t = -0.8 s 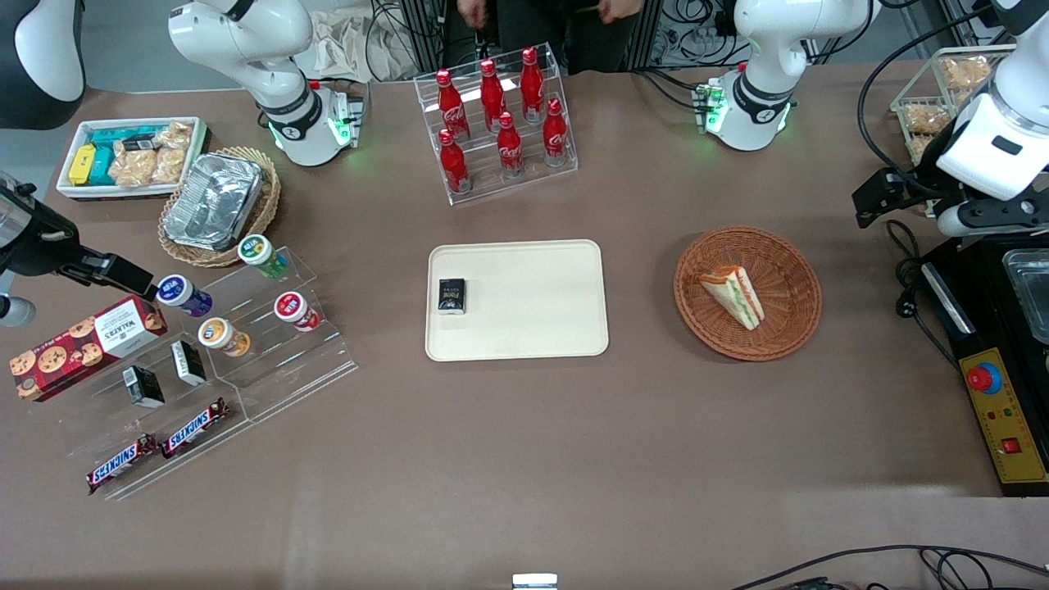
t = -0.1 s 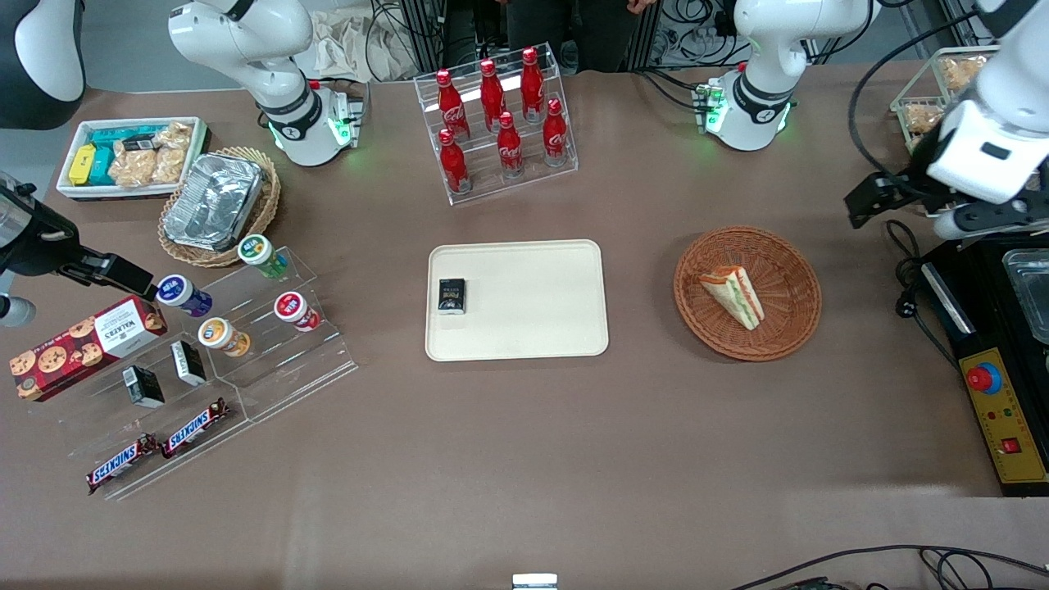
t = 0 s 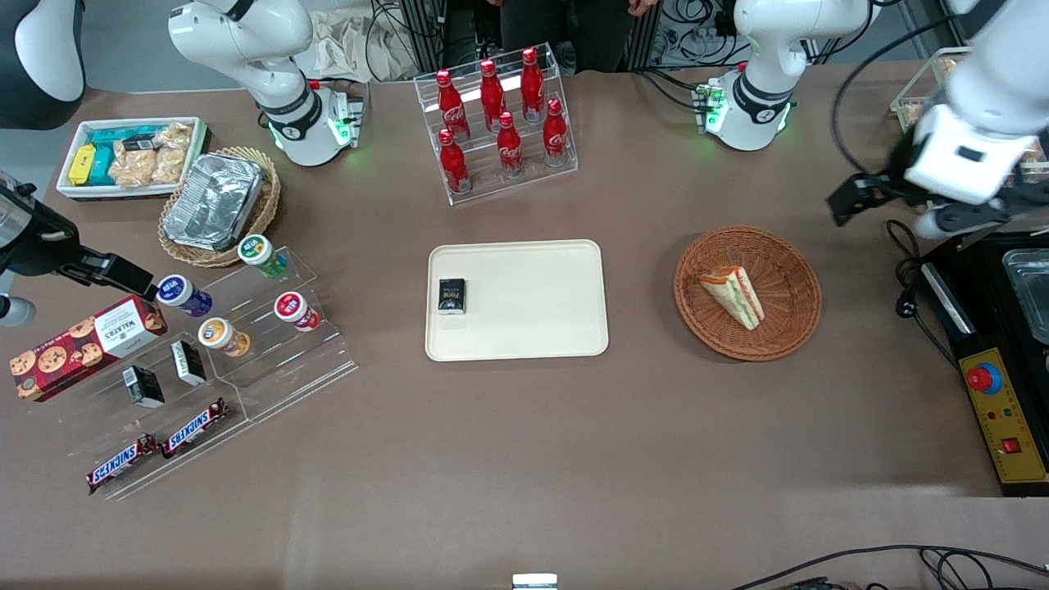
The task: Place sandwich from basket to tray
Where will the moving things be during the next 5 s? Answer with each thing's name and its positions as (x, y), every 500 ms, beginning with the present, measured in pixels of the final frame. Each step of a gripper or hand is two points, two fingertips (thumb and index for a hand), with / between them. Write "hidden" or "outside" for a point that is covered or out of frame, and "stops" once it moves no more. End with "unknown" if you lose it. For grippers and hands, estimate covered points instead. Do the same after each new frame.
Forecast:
wrapped triangular sandwich: (734, 295) (734, 295) (734, 295) (734, 295) (734, 295) (734, 295) (734, 295) (737, 294) (762, 279) (755, 228) (683, 215)
hand on the left: (502, 3)/(495, 7) (451, 11)/(446, 18) (443, 20)/(436, 26) (443, 28)/(437, 36) (444, 36)/(437, 44) (441, 34)/(434, 43) (440, 34)/(433, 42) (439, 33)/(433, 41) outside outside outside
hand on the right: (629, 8)/(636, 16) (579, 23)/(586, 33) (558, 21)/(564, 31) (564, 14)/(571, 23) (570, 8)/(576, 16) (564, 7)/(570, 15) outside outside outside outside outside
gripper: (842, 222)/(906, 205) (779, 209)/(833, 180) (750, 221)/(796, 186) (734, 258)/(769, 222) (726, 278)/(760, 244) (721, 284)/(752, 252) (720, 298)/(750, 269) (729, 297)/(743, 283) (759, 273)/(767, 267) (774, 207)/(784, 202) (658, 195)/(670, 192)

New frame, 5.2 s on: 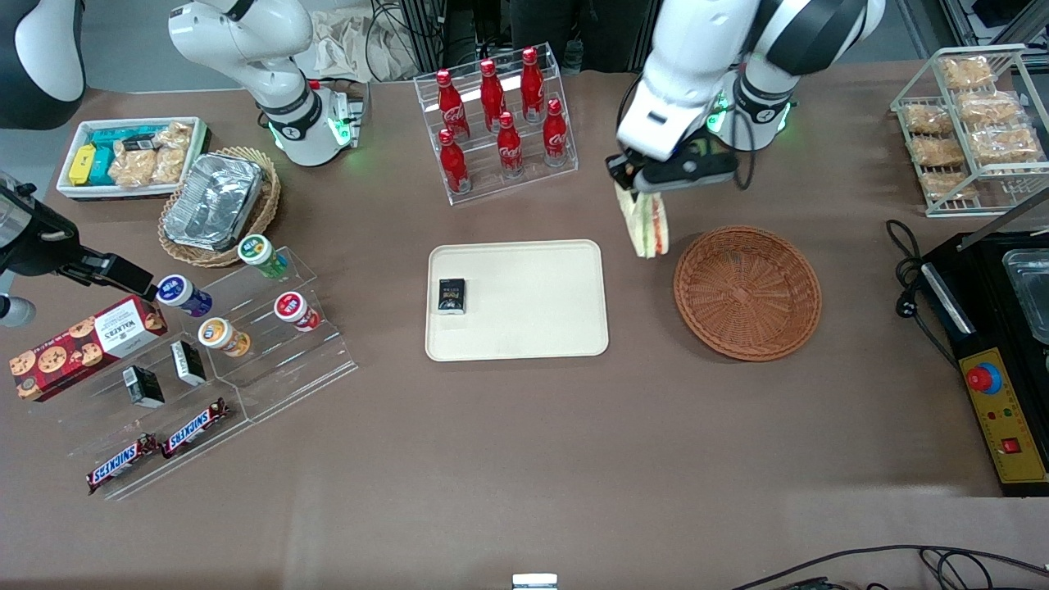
wrapped triangular sandwich: (644, 218) (599, 255) (586, 281) stops
hand on the right: outside outside outside outside outside outside outside (634, 34)/(633, 48) (622, 67)/(622, 82) (599, 130)/(601, 147) (576, 193)/(579, 213)
gripper: (633, 202)/(645, 200) (587, 241)/(597, 240) (574, 267)/(584, 267) (581, 278)/(590, 278) (577, 281)/(590, 281) (568, 283)/(610, 283) (609, 252)/(660, 245) (705, 229)/(761, 225) (794, 222)/(853, 227) (812, 220)/(872, 226) (812, 218)/(872, 224)

